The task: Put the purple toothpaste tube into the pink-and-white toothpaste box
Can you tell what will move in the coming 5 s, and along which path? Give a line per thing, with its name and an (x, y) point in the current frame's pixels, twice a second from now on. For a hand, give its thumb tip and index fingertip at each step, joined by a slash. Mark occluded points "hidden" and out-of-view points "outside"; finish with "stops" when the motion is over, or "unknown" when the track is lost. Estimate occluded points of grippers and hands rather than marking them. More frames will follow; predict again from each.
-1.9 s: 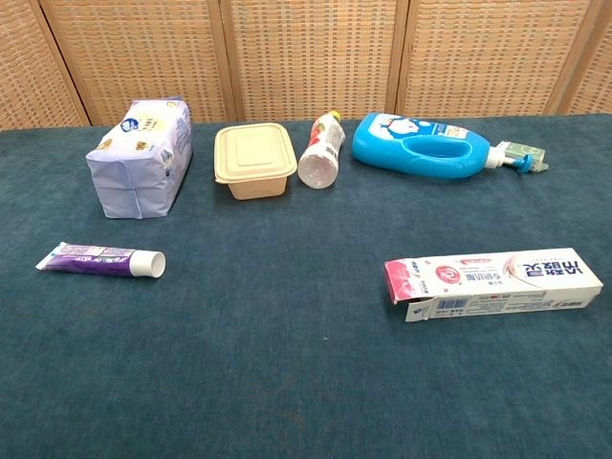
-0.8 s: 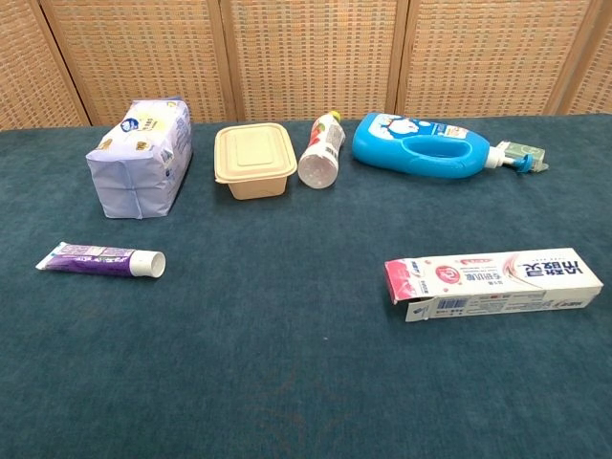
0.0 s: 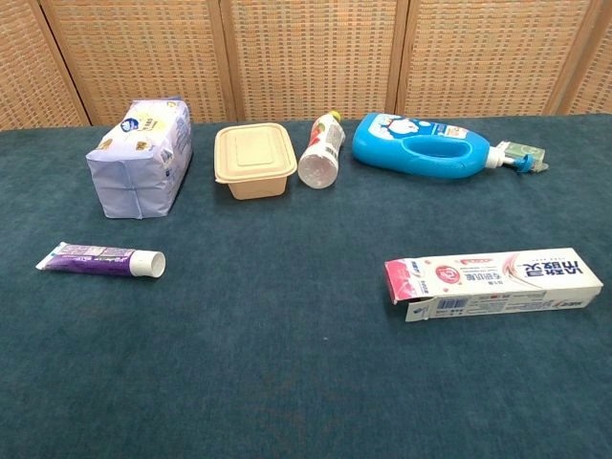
purple toothpaste tube: (103, 260) (103, 260) (103, 260) (103, 260) (103, 260) (103, 260) (103, 257) (111, 245) (113, 223) (109, 200) (107, 190)
left robot hand: outside (0, 251)/(14, 197) (29, 269)/(52, 222) (55, 275)/(79, 232) (70, 276)/(91, 235) (78, 273)/(92, 243) (82, 266)/(89, 245) (92, 253)/(92, 234) (95, 231)/(92, 211) (91, 208)/(87, 187) (89, 198)/(84, 176)
right robot hand: outside outside outside outside outside outside outside outside outside (610, 298)/(553, 189) (561, 305)/(503, 203)

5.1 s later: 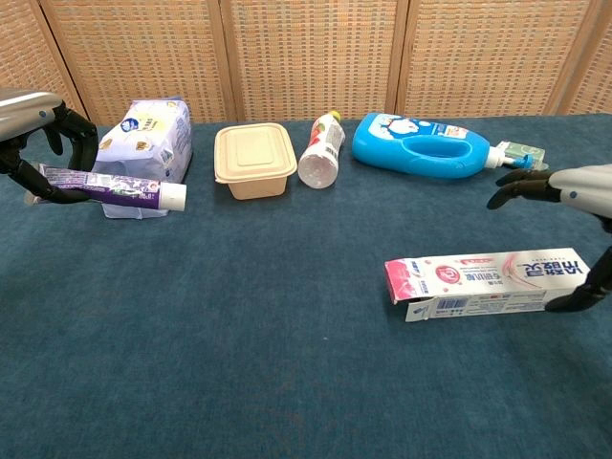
purple toothpaste tube: (107, 189) (104, 190) (100, 186) (103, 191) (98, 189) (122, 193) (156, 187) (190, 194) (181, 192) (177, 191) (192, 202)
pink-and-white toothpaste box: (494, 283) (494, 283) (494, 283) (494, 283) (497, 288) (463, 260) (435, 242) (418, 241) stops
left robot hand: (89, 197)/(84, 175) (87, 196)/(82, 175) (82, 193)/(77, 171) (86, 198)/(81, 177) (82, 195)/(76, 175) (105, 198)/(98, 177) (137, 194)/(128, 172) (170, 201)/(163, 177) (161, 198)/(154, 174) (156, 195)/(149, 173) (171, 206)/(164, 183)
right robot hand: (546, 307)/(489, 208) (508, 321)/(459, 229) (492, 317)/(452, 235) (477, 317)/(450, 252) (467, 306)/(461, 260) (432, 278)/(429, 229) (403, 259)/(403, 208) (382, 252)/(387, 204) (381, 250)/(387, 202) stops

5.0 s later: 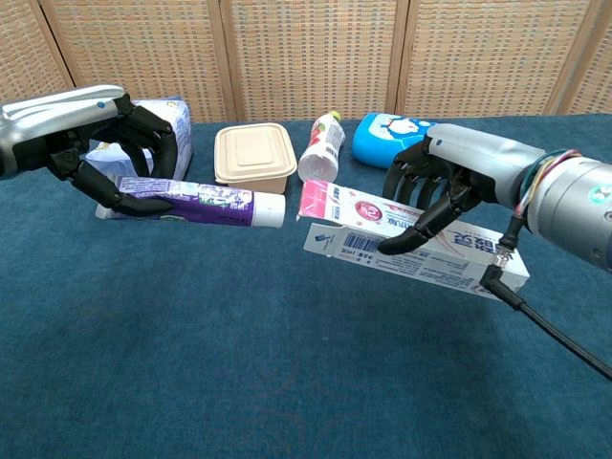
purple toothpaste tube: (192, 202) (210, 201) (228, 208) (239, 211) (254, 204) (260, 202) (273, 199) (288, 193) (300, 188) (308, 166) (334, 110)
pink-and-white toothpaste box: (415, 240) (413, 241) (406, 243) (411, 239) (404, 238) (397, 237) (393, 227) (387, 226) (384, 220) (391, 194) (424, 160)
left robot hand: (171, 206)/(164, 183) (187, 205)/(179, 183) (205, 212)/(195, 189) (217, 215)/(207, 191) (235, 206)/(224, 182) (240, 206)/(229, 181) (252, 206)/(236, 180) (257, 206)/(254, 174) (263, 208)/(273, 160) (253, 188)/(268, 126) (217, 143)/(230, 75)
right robot hand: (379, 248)/(387, 201) (375, 247)/(384, 201) (368, 250)/(379, 205) (362, 245)/(373, 202) (354, 239)/(364, 199) (345, 226)/(360, 192) (338, 207)/(349, 187) (330, 204)/(342, 187) (328, 194)/(339, 181) (339, 158)/(352, 158) (383, 107)/(392, 123)

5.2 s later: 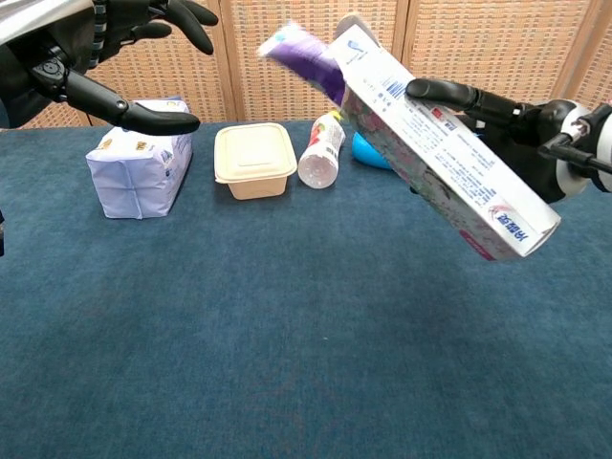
purple toothpaste tube: (349, 81) (378, 55) hidden hidden hidden hidden hidden hidden hidden hidden hidden
pink-and-white toothpaste box: (442, 148) (481, 120) (524, 62) (552, 30) (578, 19) (597, 13) (601, 16) (597, 34) (569, 100) (569, 220) (576, 301)
left robot hand: (199, 123)/(210, 53) (156, 122)/(166, 49) (150, 114)/(161, 41) (153, 112)/(161, 42) (155, 114)/(163, 45) (157, 115)/(166, 46) (157, 119)/(165, 50) (153, 127)/(161, 60) (141, 150)/(151, 86) (101, 178)/(115, 114) (75, 218)/(93, 151)
right robot hand: (407, 88)/(413, 110) (453, 60)/(449, 88) (545, 0)/(516, 19) (597, 0)/(545, 2) (610, 0)/(580, 0) (610, 0)/(607, 0) (610, 0)/(607, 0) (603, 11)/(594, 12) (557, 63)/(555, 72) (545, 223)/(536, 179) (559, 303)/(534, 243)

